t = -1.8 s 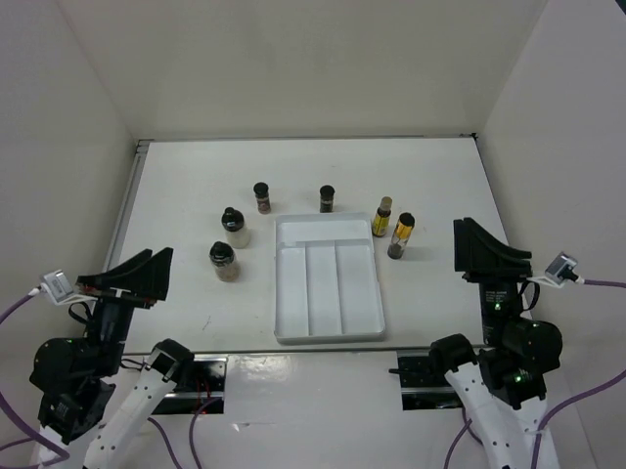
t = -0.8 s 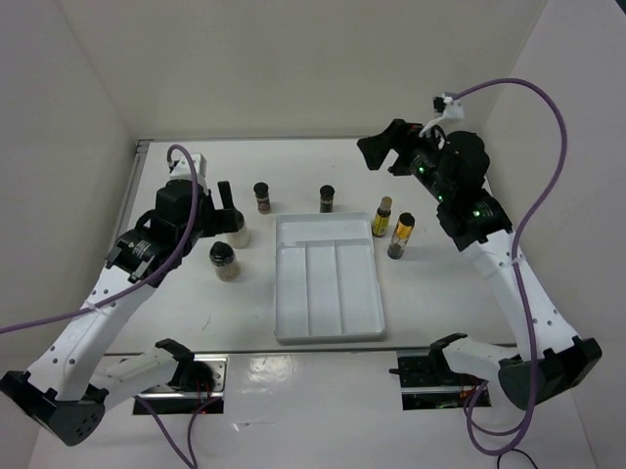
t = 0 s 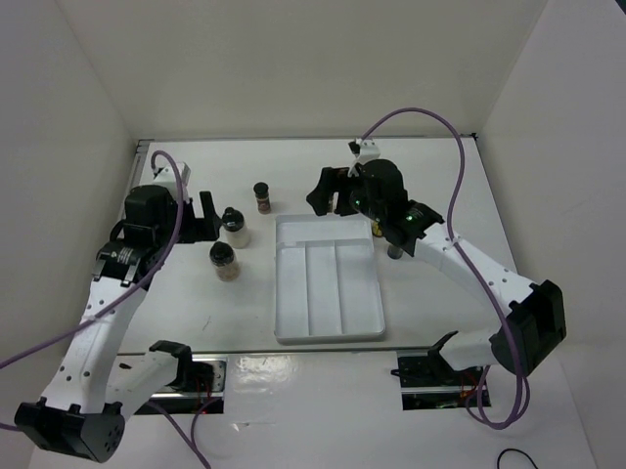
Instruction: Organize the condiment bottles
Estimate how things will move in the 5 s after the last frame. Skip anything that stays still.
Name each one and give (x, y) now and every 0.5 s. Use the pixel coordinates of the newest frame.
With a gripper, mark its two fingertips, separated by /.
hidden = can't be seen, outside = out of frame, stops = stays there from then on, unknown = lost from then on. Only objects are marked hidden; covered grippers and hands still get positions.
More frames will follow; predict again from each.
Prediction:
round shaker with brown spice: (225, 262) (225, 262) (225, 262) (225, 262) (225, 262) (225, 262) (226, 263) (234, 254) (263, 238) (282, 233) (291, 244)
robot's left gripper: (187, 220)/(221, 220) (201, 233)/(232, 234) (205, 237)/(235, 238) (207, 241)/(231, 241) (209, 246)/(229, 246) (212, 248)/(226, 247) (216, 248)/(225, 248) (225, 244)/(235, 245) (256, 223)/(265, 225) (278, 212)/(287, 214) (283, 232)/(291, 235)
robot's right gripper: (308, 197)/(338, 193) (310, 196)/(341, 195) (313, 196)/(344, 196) (314, 198)/(345, 198) (317, 203)/(348, 203) (318, 206)/(349, 207) (319, 208)/(350, 209) (319, 210)/(350, 212) (333, 202)/(365, 206) (356, 198)/(387, 204) (360, 197)/(391, 204)

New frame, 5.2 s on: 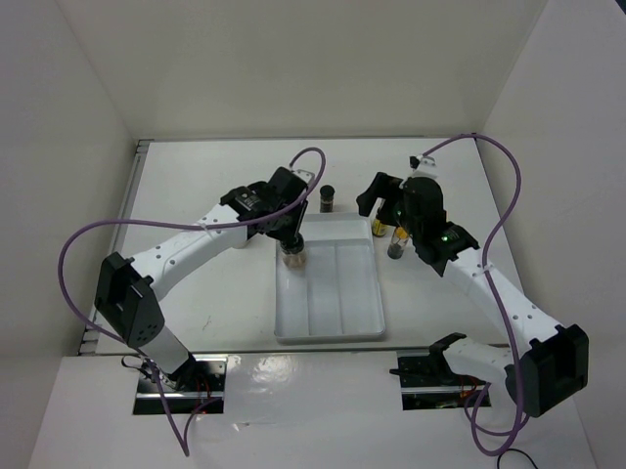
robot's left gripper: (287, 234)/(296, 237) (285, 233)/(293, 236) (279, 237)/(288, 239) (274, 236)/(295, 242) (238, 211)/(273, 215) (205, 209)/(237, 205) (218, 210)/(242, 208) (219, 209)/(239, 207) (221, 215)/(237, 213) (226, 214)/(234, 214) (228, 221)/(236, 221)

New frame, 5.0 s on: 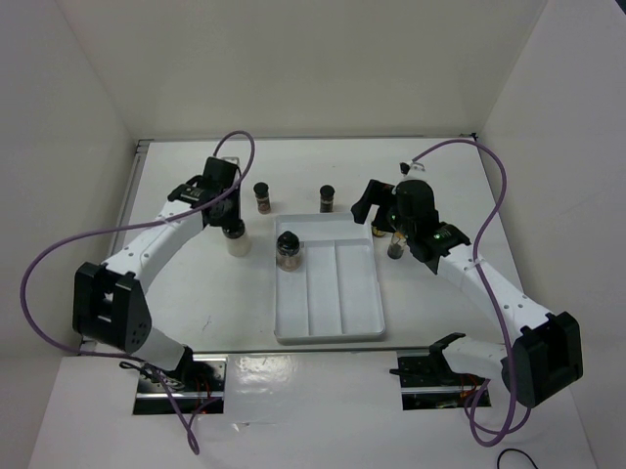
round shaker with white powder: (236, 236) (244, 249) (268, 274) (285, 276) (289, 271) (289, 274) stops
robot's left gripper: (228, 221)/(236, 221) (237, 232)/(246, 234) (263, 256)/(271, 260) (282, 258)/(290, 262) (285, 256)/(293, 260) (286, 258)/(294, 261) (282, 257)/(303, 265) (263, 212)/(299, 220) (232, 184)/(264, 181) stops
robot's right gripper: (354, 207)/(384, 214) (353, 207)/(383, 214) (352, 204)/(382, 211) (354, 203)/(383, 210) (354, 202)/(384, 209) (353, 203)/(383, 210) (350, 203)/(380, 210) (336, 177)/(366, 182) (332, 170)/(363, 173) (321, 186)/(349, 188) (313, 186)/(340, 185)

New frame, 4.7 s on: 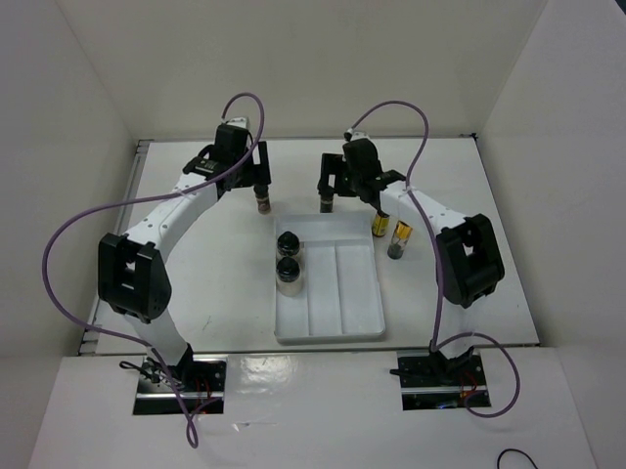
small dark spice jar: (327, 198) (327, 198) (329, 198) (332, 198) (329, 209) (328, 243) (324, 247) stops
small red-label spice jar: (262, 197) (262, 197) (262, 197) (262, 197) (262, 197) (262, 197) (262, 197) (262, 197) (262, 197) (263, 197) (276, 198)
robot's left gripper: (236, 179)/(267, 176) (235, 181)/(265, 178) (236, 184)/(266, 181) (239, 189)/(268, 187) (241, 191)/(270, 189) (243, 191)/(271, 190) (243, 191)/(272, 190) (246, 193)/(274, 192) (251, 195)/(274, 195) (257, 196)/(270, 197) (256, 182)/(271, 184)
robot's right gripper: (319, 187)/(348, 188) (314, 190)/(340, 189) (321, 191)/(335, 190) (326, 187)/(341, 187) (322, 203)/(337, 201) (322, 233)/(337, 231) (317, 235)/(332, 234) (308, 237)/(335, 235) (311, 222)/(344, 221) (332, 218)/(367, 220) (360, 211)/(395, 218)

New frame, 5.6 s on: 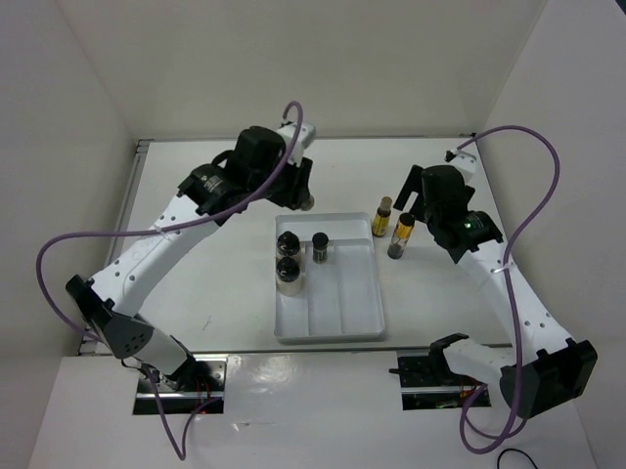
small red-label spice jar: (303, 196) (330, 246) (324, 261) (322, 266) stops
tall gold-banded bottle with black cap: (401, 235) (401, 235) (401, 235) (401, 235) (401, 235) (401, 235) (401, 235) (401, 235) (398, 235) (386, 237) (366, 238)
robot's left gripper: (295, 188)/(310, 196) (326, 239)/(339, 250) (322, 251)/(336, 260) (317, 260)/(331, 267) (317, 262)/(330, 269) (311, 260)/(338, 272) (313, 213)/(348, 225) (266, 180)/(306, 190) (257, 189)/(297, 199) (253, 193)/(293, 201) (230, 201)/(270, 201)
robot's right gripper: (403, 197)/(438, 210) (399, 202)/(433, 214) (392, 209)/(426, 220) (392, 211)/(425, 222) (390, 212)/(423, 223) (389, 216)/(419, 225) (390, 219)/(416, 227) (398, 225)/(413, 230) (398, 224)/(414, 229) (383, 225)/(400, 228) (363, 226)/(380, 228)

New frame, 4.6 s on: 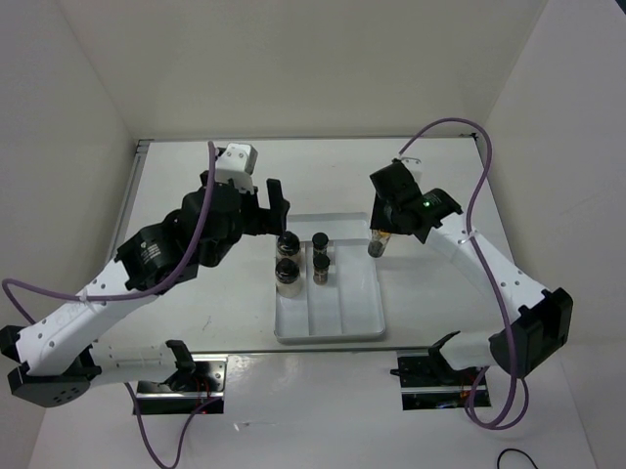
tall gold-banded bottle with black cap: (381, 234) (363, 238) (356, 238) (350, 237) stops
yellow-label bottle with tan cap: hidden hidden hidden hidden (381, 217) (381, 217) (381, 217) (381, 217) (381, 217) (384, 208) (373, 197)
robot's left gripper: (248, 196)/(288, 202) (226, 200)/(265, 199) (221, 202)/(259, 199) (221, 205)/(258, 202) (219, 205)/(255, 203) (221, 210)/(256, 207) (220, 216)/(253, 210) (215, 218)/(247, 211) (213, 217)/(244, 211) stops
robot's right gripper: (378, 222)/(396, 225) (360, 225)/(378, 227) (350, 228)/(366, 229) (344, 226)/(364, 227) (335, 220)/(368, 221) (356, 172)/(392, 177) (380, 188)/(412, 193) (376, 198)/(401, 201) (381, 204)/(391, 205) (383, 201)/(394, 202) (368, 177)/(380, 178)

